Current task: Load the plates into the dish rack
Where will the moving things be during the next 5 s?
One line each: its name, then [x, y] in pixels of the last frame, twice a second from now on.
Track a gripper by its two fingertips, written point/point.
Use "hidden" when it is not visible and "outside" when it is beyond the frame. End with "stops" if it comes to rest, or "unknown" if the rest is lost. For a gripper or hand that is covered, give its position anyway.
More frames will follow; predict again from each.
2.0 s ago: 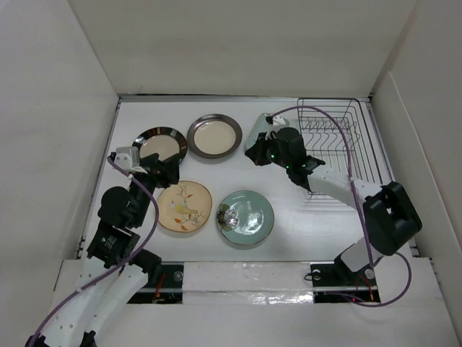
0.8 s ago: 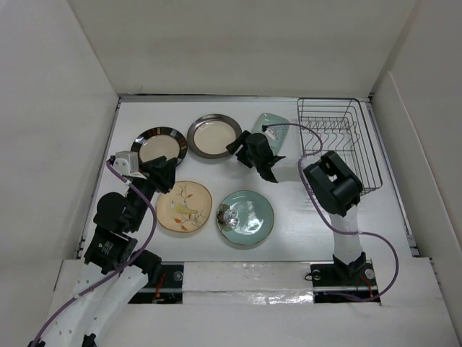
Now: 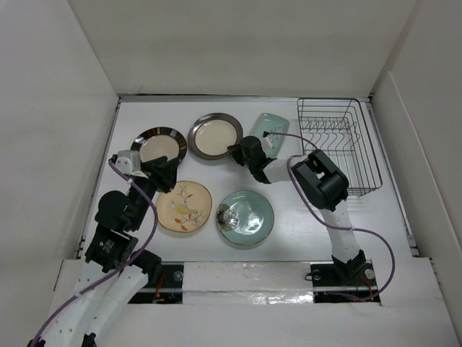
grey-rimmed cream plate: [215, 136] [222, 121] [345, 86] [385, 100] [368, 110] [370, 106] [366, 114] [360, 118] [357, 120] stops
robot's left gripper: [166, 156]/[177, 157] [167, 156]/[178, 157] [169, 157]/[179, 159] [162, 163]/[172, 168] [162, 163]/[172, 168] [163, 163]/[173, 168] [163, 163]/[173, 168] [163, 163]/[174, 167] [165, 162]/[175, 167] [165, 161]/[176, 166] [167, 162]/[169, 162]
robot's right gripper: [230, 147]/[230, 147] [242, 128]/[242, 128] [358, 102]/[358, 102] [398, 109]/[398, 109] [385, 114]/[385, 114] [389, 108]/[389, 108] [384, 115]/[384, 115] [377, 122]/[377, 122] [369, 115]/[375, 117] [366, 102]/[372, 105] [266, 120]/[278, 126]

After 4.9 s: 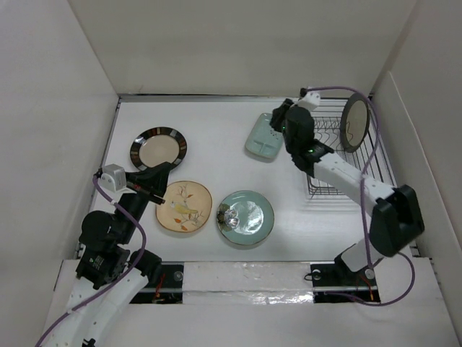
teal rectangular plate: [267, 136] [267, 136] [267, 136] [263, 140] [261, 140] [242, 147] [240, 148] [238, 148] [229, 148] [239, 134] [326, 103]
robot's right gripper: [276, 109]/[282, 111] [265, 132]/[276, 143] [272, 138]/[280, 149] [277, 145]/[285, 153] [254, 148]/[263, 151] [235, 156]/[244, 158] [257, 127]/[267, 130] [246, 148]/[256, 148] [243, 150]/[243, 150] [254, 134]/[254, 134] [349, 97]/[349, 97]

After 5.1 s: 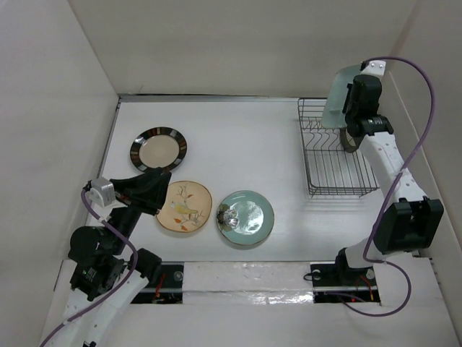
teal rectangular plate: [344, 97] [349, 108] [347, 116] [343, 122] [338, 125] [336, 130] stops
robot's left gripper: [161, 167]/[169, 171] [161, 169]/[169, 173] [165, 168]/[172, 173] [166, 169]/[173, 173] [167, 168]/[175, 172] [167, 168]/[175, 172] [166, 165]/[169, 165] [146, 159]/[159, 157] stops
robot's right gripper: [357, 100]/[357, 100] [365, 103]/[365, 103] [363, 110]/[363, 110] [356, 118]/[356, 118] [352, 117]/[352, 117] [345, 118]/[352, 115] [311, 102]/[311, 102] [206, 176]/[215, 171] [202, 193]/[209, 189] [200, 198]/[202, 196] [202, 198]/[202, 198]

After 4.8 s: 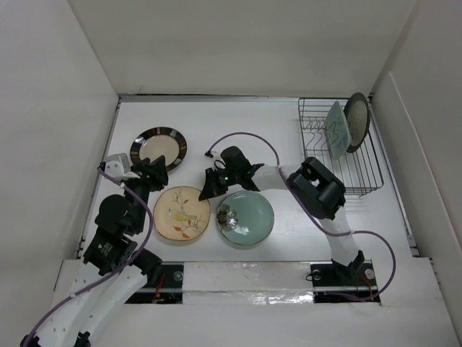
tan plate with bird pattern: [182, 213] [198, 178] [281, 133] [334, 108] [336, 112] [334, 114] [332, 121] [332, 125] stops
robot's left gripper: [148, 157]/[162, 155] [147, 158]/[161, 156] [156, 159]/[170, 159] [158, 159]/[172, 160] [159, 159]/[172, 160] [160, 159]/[173, 160] [162, 159]/[175, 160] [163, 159]/[177, 159] [171, 159]/[174, 159] [171, 158]/[180, 159] [172, 158]/[182, 159]
robot's right gripper: [201, 198]/[201, 198] [218, 163]/[218, 163] [340, 94]/[340, 94] [356, 105]/[356, 105] [350, 104]/[350, 104] [344, 105]/[344, 105] [338, 121]/[338, 121] [331, 120]/[344, 122] [276, 136]/[276, 136] [249, 196]/[262, 191] [250, 202]/[255, 201]

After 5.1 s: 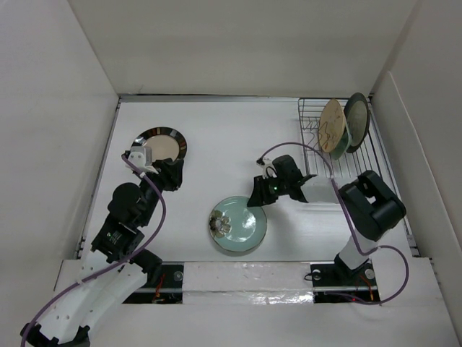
round teal plate with flower: [238, 224] [224, 236] [231, 165] [302, 103] [319, 110] [329, 116] [326, 125] stops
robot's right gripper: [247, 206]/[251, 205] [239, 221]/[239, 221] [239, 171]/[239, 171] [326, 107]/[326, 107] [345, 105]/[345, 105] [344, 107]/[344, 107] [335, 126]/[335, 126] [323, 124]/[337, 127] [270, 110]/[270, 110] [196, 141]/[202, 142] [172, 153]/[181, 157]

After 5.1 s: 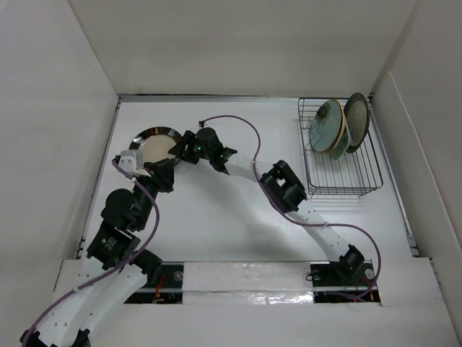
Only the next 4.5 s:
beige plate with dark striped rim: [157, 150] [159, 153] [201, 113] [330, 85] [324, 111] [326, 116] [322, 120] [318, 122] stops
robot's left gripper: [168, 158]/[173, 158] [166, 158]/[171, 158] [162, 158]/[169, 158] [168, 158]/[176, 159] [170, 158]/[179, 159] [171, 158]/[180, 159] [172, 158]/[180, 159] [172, 158]/[182, 159] [169, 158]/[184, 159] [160, 156]/[177, 156]
robot's right gripper: [169, 154]/[177, 158] [177, 160]/[177, 160] [225, 118]/[225, 118] [342, 96]/[342, 96] [339, 115]/[339, 115] [340, 121]/[340, 121] [334, 126]/[334, 126] [318, 124]/[330, 126] [302, 103]/[328, 108] [234, 150]/[252, 139]

